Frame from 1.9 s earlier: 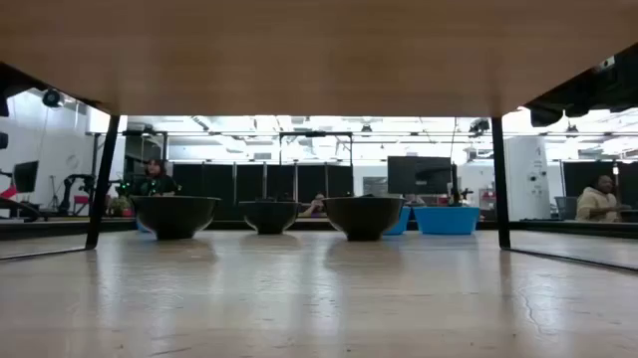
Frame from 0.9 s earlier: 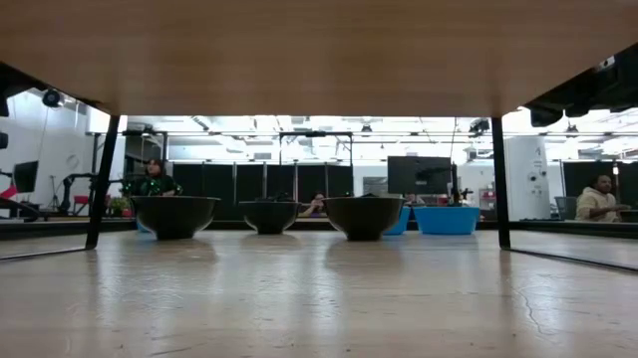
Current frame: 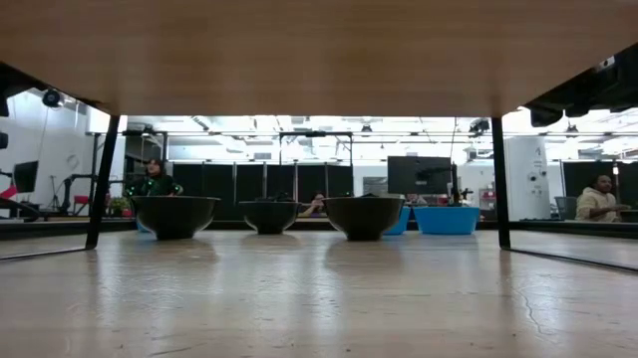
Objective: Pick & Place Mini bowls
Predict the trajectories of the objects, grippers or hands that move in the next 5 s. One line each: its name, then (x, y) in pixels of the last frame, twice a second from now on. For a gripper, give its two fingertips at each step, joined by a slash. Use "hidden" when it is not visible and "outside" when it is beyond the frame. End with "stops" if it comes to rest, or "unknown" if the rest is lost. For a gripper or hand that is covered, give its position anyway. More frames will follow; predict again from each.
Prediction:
right gripper: outside outside outside outside outside outside outside outside (398, 156)/(417, 174) (389, 183)/(406, 194) (386, 207)/(398, 211)

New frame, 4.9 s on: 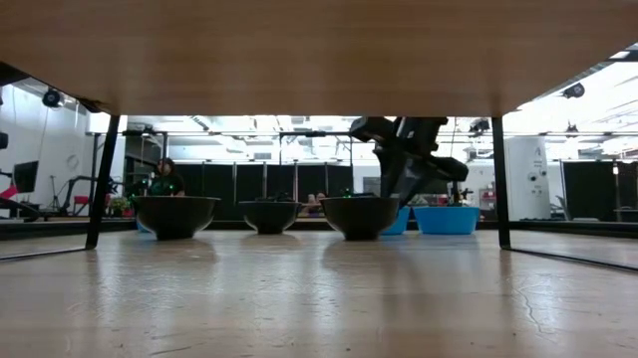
black bowl with speckled interior: (360, 218) (362, 208) (355, 184) hidden hidden hidden hidden hidden hidden hidden hidden
right gripper: (383, 205)/(398, 210) (391, 202)/(396, 205) (384, 174)/(389, 177) outside outside outside outside outside outside outside outside

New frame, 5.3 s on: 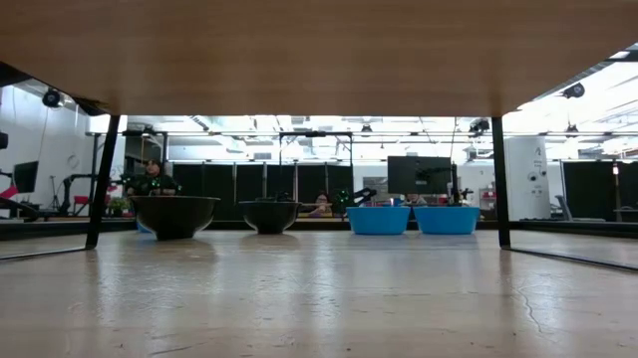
black bowl with speckled interior: (174, 217) (174, 217) (174, 217) (174, 217) (174, 217) (174, 217) (174, 217) (174, 217) (179, 217) (206, 188) (228, 148)
left gripper: outside outside outside outside (124, 137)/(145, 134) (134, 173)/(153, 163) (140, 194)/(161, 186) (138, 212)/(159, 205) (143, 214)/(153, 210) (173, 183)/(179, 180) (202, 146)/(207, 143)

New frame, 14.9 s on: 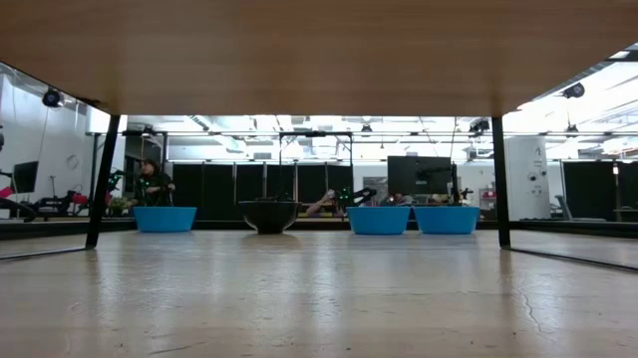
black bowl with speckled interior: (270, 217) (270, 217) (270, 217) (270, 217) (270, 217) (270, 217) (270, 217) (270, 217) (274, 208) (280, 186) (283, 154)
left gripper: outside outside outside (251, 131)/(264, 120) (244, 160)/(258, 154) (238, 191)/(254, 186) (238, 206)/(253, 202) (241, 211)/(253, 207) (247, 205)/(251, 202) (253, 182)/(257, 179) (256, 154)/(261, 151)

